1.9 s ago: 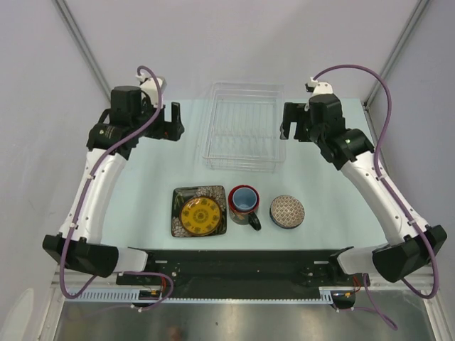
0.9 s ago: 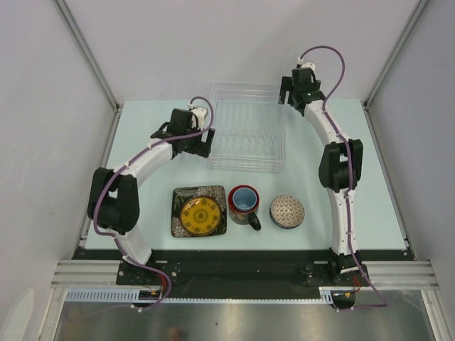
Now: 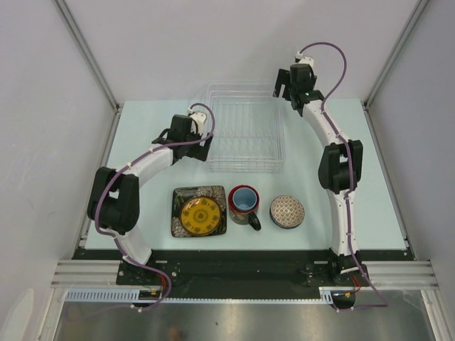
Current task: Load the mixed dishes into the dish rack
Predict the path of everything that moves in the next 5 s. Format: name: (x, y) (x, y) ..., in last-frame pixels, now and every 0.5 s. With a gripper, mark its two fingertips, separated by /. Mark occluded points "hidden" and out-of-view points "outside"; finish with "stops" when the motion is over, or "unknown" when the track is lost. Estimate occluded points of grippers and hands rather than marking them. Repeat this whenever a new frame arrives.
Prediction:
clear wire dish rack: (245, 129) (245, 129) (245, 129) (249, 131) (250, 132) (246, 135) (248, 138) (250, 139) (253, 138) (260, 136) (266, 133)
robot's left gripper: (185, 146)/(206, 153) (185, 145)/(205, 153) (181, 141)/(202, 149) (178, 124)/(199, 131) (184, 110)/(204, 117) (179, 109)/(199, 115) (179, 107)/(200, 111) (174, 104)/(197, 108) (173, 144)/(195, 146) (188, 148)/(209, 150) (190, 138)/(211, 141)
robot's right gripper: (278, 91)/(299, 95) (277, 106)/(297, 110) (287, 113)/(307, 115) (298, 130)/(319, 133) (289, 146)/(310, 149) (277, 150)/(300, 153) (277, 159)/(300, 159) (274, 141)/(299, 142) (285, 114)/(309, 114) (295, 115)/(317, 115) (301, 125)/(320, 126)

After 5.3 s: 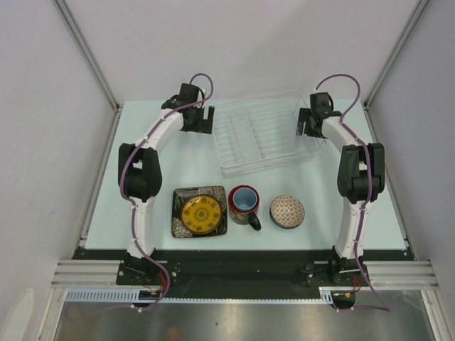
clear wire dish rack: (267, 132) (253, 131) (255, 133) (254, 134) (252, 134) (252, 134) (251, 138) stops
robot's left gripper: (189, 130)/(210, 133) (180, 119)/(201, 121) (176, 143)/(198, 146) (176, 152)/(198, 158) (183, 113)/(204, 117) (182, 142)/(203, 147) (179, 150)/(201, 156) (178, 150)/(200, 157) (165, 124)/(190, 130) (155, 141)/(179, 147) (156, 148)/(180, 155)
robot's right gripper: (300, 134)/(319, 136) (281, 156)/(302, 155) (285, 155)/(307, 156) (283, 150)/(306, 150) (290, 142)/(313, 143) (296, 133)/(319, 137) (294, 153)/(317, 156) (297, 156)/(320, 160) (292, 153)/(318, 158) (294, 201)/(314, 206) (293, 208)/(311, 212)

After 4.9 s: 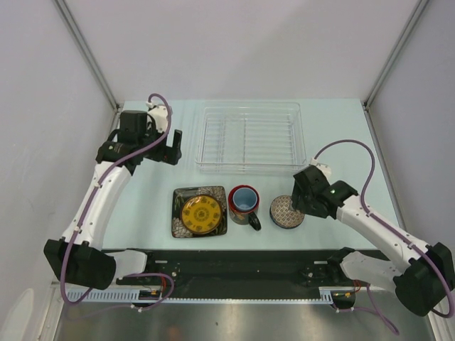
brown patterned bowl: (287, 211) (287, 211) (284, 210) (281, 208) (281, 208) (281, 208) (281, 208) (282, 208) (283, 208) (287, 206) (283, 202)
robot's right gripper: (293, 207)/(312, 212) (294, 209)/(306, 212) (298, 210)/(303, 211) (299, 209)/(299, 209) (289, 206)/(311, 211) (265, 208)/(281, 200) (267, 219)/(276, 212) (269, 219)/(274, 216) (271, 218)/(271, 218) (276, 207)/(276, 207) (276, 196)/(276, 196)

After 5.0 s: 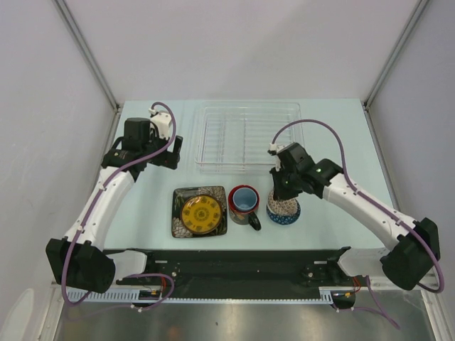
brown patterned bowl: (283, 202) (276, 200) (264, 168) (243, 134) (225, 116) (208, 121) (214, 127) stops
robot's left gripper: (155, 150)/(179, 158) (155, 152)/(179, 159) (161, 145)/(184, 152) (160, 140)/(183, 144) (149, 140)/(173, 142) (145, 142)/(169, 145) (145, 143)/(169, 145) (144, 142)/(168, 145) (145, 145)/(168, 148) (150, 145)/(173, 146) (150, 144)/(173, 145)
robot's right gripper: (275, 198)/(275, 198) (270, 194)/(270, 194) (274, 165)/(274, 165) (252, 124)/(252, 124) (231, 98)/(231, 98) (216, 111)/(216, 111) (223, 118)/(223, 118) (219, 116)/(221, 123) (239, 108)/(249, 113) (263, 207)/(281, 201) (277, 225)/(293, 216)

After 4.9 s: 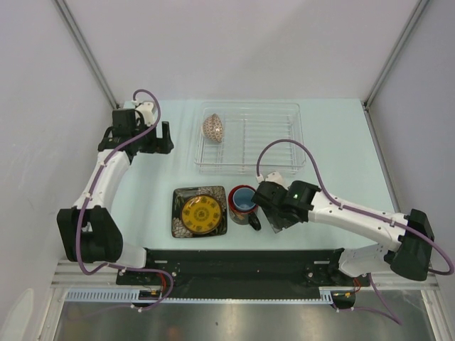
blue and red patterned bowl: (285, 207) (285, 207) (285, 207) (297, 211) (274, 182) (220, 145) (204, 135) (208, 145) (209, 150) stops
robot's right gripper: (280, 225)/(296, 216) (271, 223)/(285, 215) (274, 223)/(283, 219) (282, 216)/(283, 216) (267, 164)/(267, 164) (215, 116)/(215, 117) (206, 127)/(206, 127) (210, 139)/(210, 139) (211, 144)/(211, 145) (206, 153)/(211, 158) (217, 145)/(226, 151)

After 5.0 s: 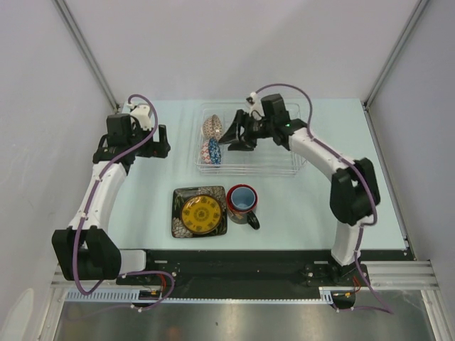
red mug with black handle: (242, 205) (242, 205) (249, 208) (266, 218) stops
light blue cup: (242, 199) (242, 199) (249, 201) (267, 212) stops
robot's left gripper: (145, 144)/(169, 147) (144, 149)/(168, 153) (144, 149)/(168, 153) (144, 149)/(167, 153) (146, 156)/(168, 165) (170, 188)/(184, 205) (174, 197)/(187, 216) (173, 201)/(182, 222) stops
robot's right gripper: (219, 143)/(228, 149) (200, 196)/(213, 187) (221, 196)/(233, 187) (242, 206)/(253, 197) (219, 197)/(231, 191) (211, 203)/(221, 201) (211, 206)/(220, 203) (212, 205)/(222, 203) (211, 205)/(221, 203) (211, 205)/(215, 204) (208, 204)/(209, 204)

